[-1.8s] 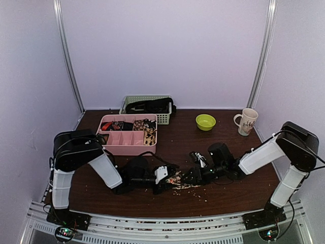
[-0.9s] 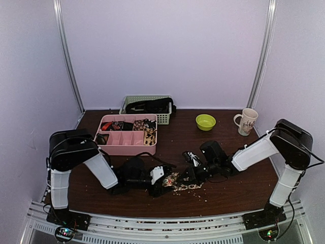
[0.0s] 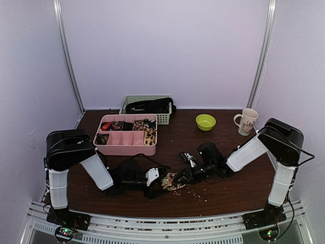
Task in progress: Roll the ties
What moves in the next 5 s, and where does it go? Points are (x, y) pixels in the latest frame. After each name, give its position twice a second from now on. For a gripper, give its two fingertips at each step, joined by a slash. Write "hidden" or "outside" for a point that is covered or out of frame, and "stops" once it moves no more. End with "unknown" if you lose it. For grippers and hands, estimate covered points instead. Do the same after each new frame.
left gripper: (169, 191)/(169, 175) (169, 188)/(170, 174) (169, 186)/(170, 174) (168, 183)/(168, 173) (167, 183)/(170, 173) (168, 185)/(171, 173) (166, 186)/(168, 171) (164, 188)/(163, 166) (174, 185)/(169, 167) (177, 183)/(174, 168) (175, 184)/(174, 169)
right gripper: (175, 183)/(174, 179) (178, 182)/(177, 178) (179, 180)/(178, 176) (180, 180)/(178, 176) (180, 180)/(178, 175) (176, 179)/(173, 174) (170, 179)/(168, 175) (174, 180)/(171, 176) (178, 179)/(175, 176) (186, 178)/(183, 174) (187, 177)/(184, 173)

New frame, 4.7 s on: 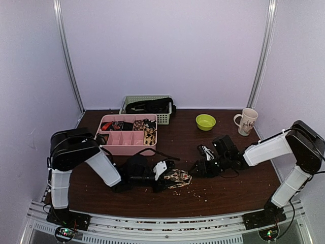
patterned floral tie: (177, 178) (176, 178) (174, 179) (173, 178) (174, 178) (174, 178) (174, 176) (172, 160) (161, 135) (146, 127) (137, 136)
left gripper: (175, 184)/(174, 169) (176, 184)/(175, 169) (176, 184)/(175, 169) (175, 184)/(175, 168) (170, 190)/(167, 169) (173, 190)/(173, 170) (170, 190)/(167, 168) (154, 172)/(142, 149) (140, 163)/(124, 143) (125, 157)/(107, 143) (112, 153)/(91, 143)
right gripper: (192, 176)/(188, 172) (182, 177)/(179, 173) (178, 177)/(174, 172) (177, 179)/(175, 176) (179, 179)/(177, 176) (178, 178)/(176, 175) (179, 176)/(177, 173) (178, 161)/(176, 159) (166, 138)/(164, 134) (148, 132)/(145, 128) (134, 138)/(131, 135)

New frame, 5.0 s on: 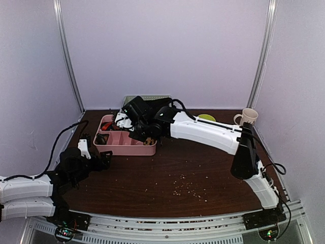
left gripper: (112, 152)/(91, 143) (111, 153)/(91, 143) (107, 141)/(107, 123) (122, 130)/(125, 121) (129, 134)/(132, 129) (132, 137)/(136, 134) (130, 134)/(134, 129) (127, 129)/(131, 123) (125, 129)/(131, 122) (134, 137)/(139, 132) (136, 144)/(141, 138)
right gripper: (134, 138)/(131, 134) (134, 147)/(132, 143) (135, 148)/(134, 143) (135, 148)/(134, 143) (135, 148)/(134, 143) (136, 148)/(134, 143) (137, 149)/(136, 144) (140, 150)/(138, 144) (143, 150)/(141, 143) (175, 150)/(167, 139) (193, 149)/(184, 135)

